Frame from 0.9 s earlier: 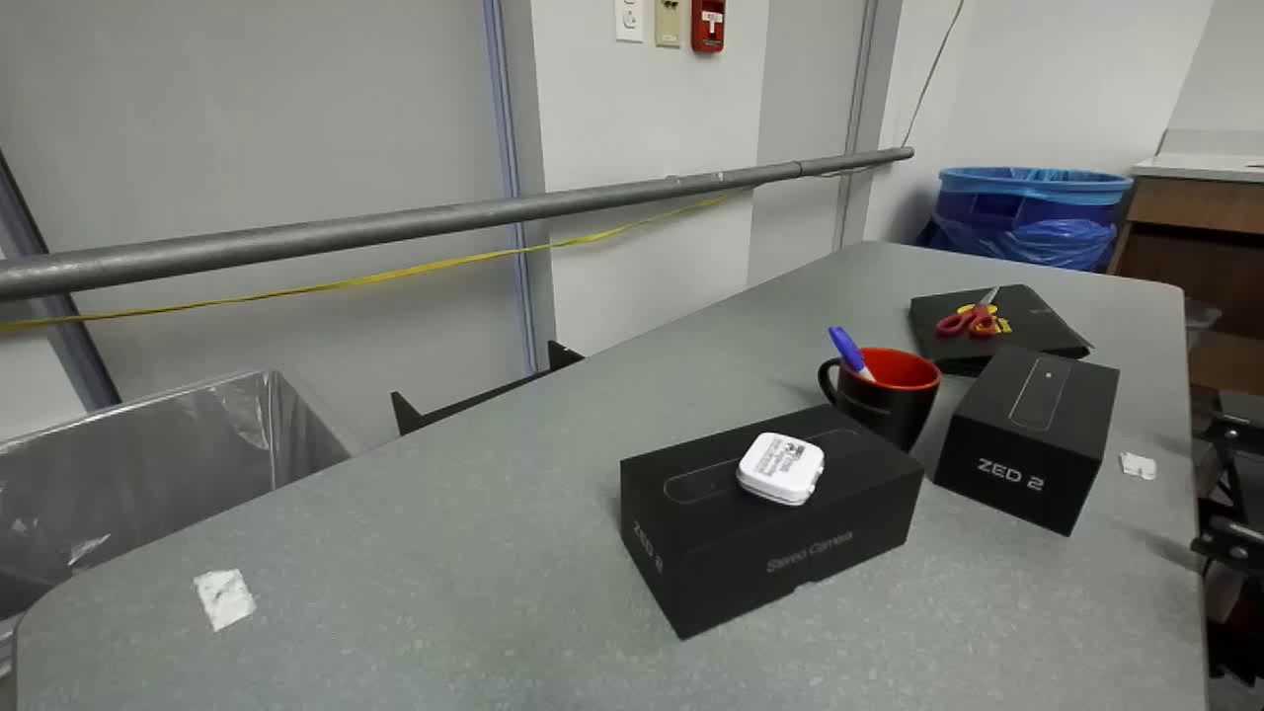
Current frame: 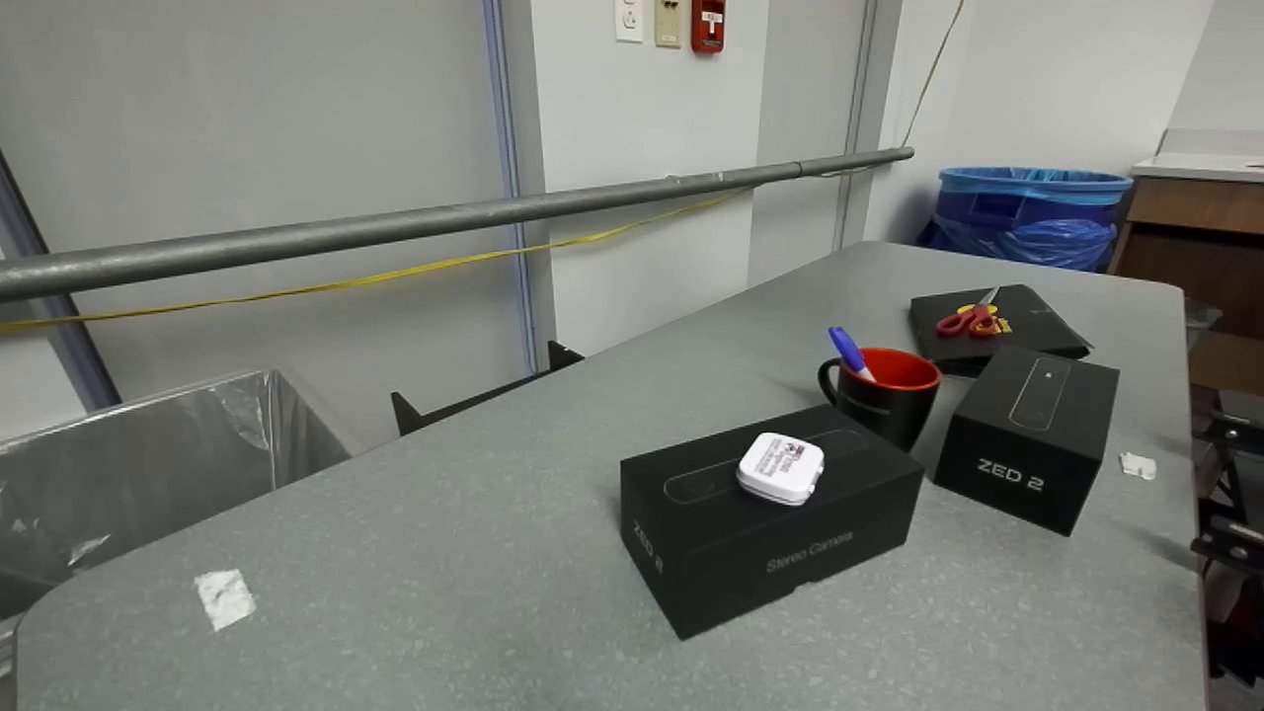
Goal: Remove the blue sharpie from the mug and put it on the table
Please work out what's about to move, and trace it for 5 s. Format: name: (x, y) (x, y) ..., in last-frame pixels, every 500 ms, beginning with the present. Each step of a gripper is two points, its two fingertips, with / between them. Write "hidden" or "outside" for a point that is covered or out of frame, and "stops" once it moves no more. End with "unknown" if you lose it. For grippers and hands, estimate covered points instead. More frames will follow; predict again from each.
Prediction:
black two-finger gripper: outside outside (1010, 82)/(1057, 56) (967, 146)/(1008, 115) (879, 254)/(916, 218) (874, 274)/(908, 237) (848, 316)/(876, 271) (831, 340)/(855, 296) (841, 345)/(851, 305) (855, 353)/(859, 320) (855, 357)/(857, 346)

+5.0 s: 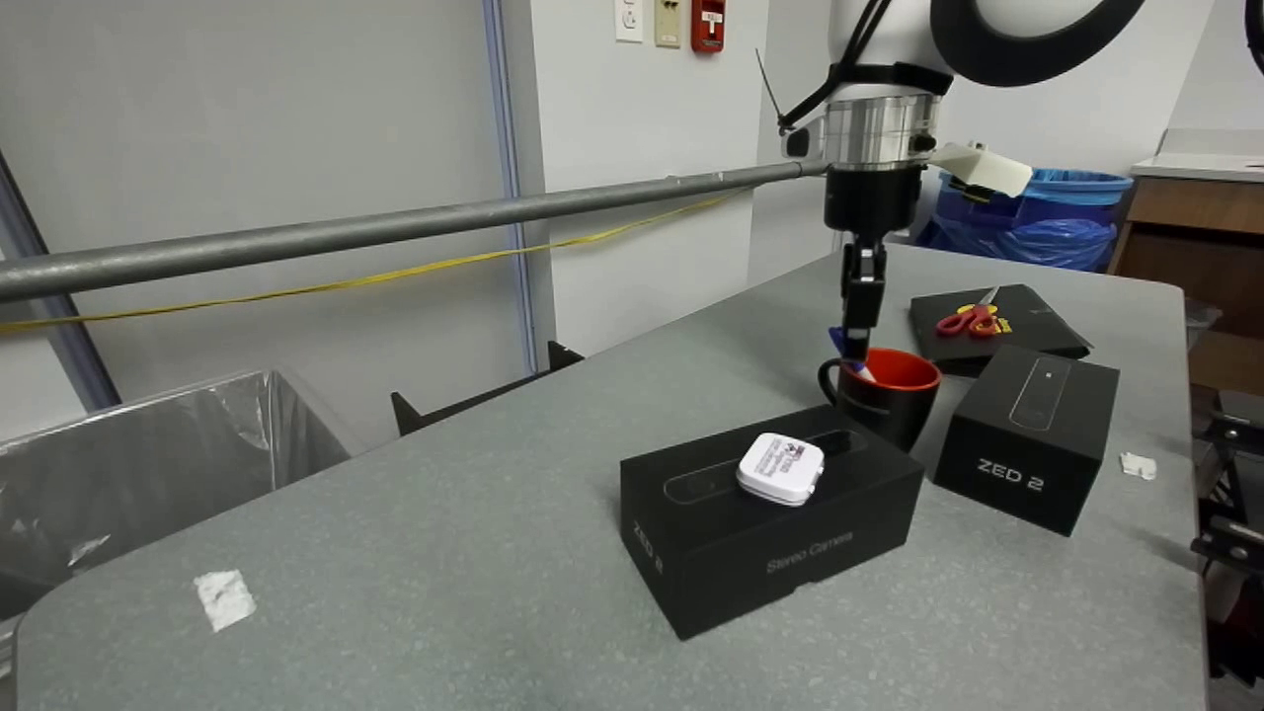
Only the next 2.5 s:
blue sharpie marker: (867, 377) (867, 375) (909, 282) (949, 264) (924, 312) (897, 361)
black two-finger gripper: (855, 357)/(857, 346) (853, 352)/(855, 342) (893, 255)/(897, 247) (922, 246)/(932, 238) (889, 282)/(905, 263) (853, 320)/(875, 288)

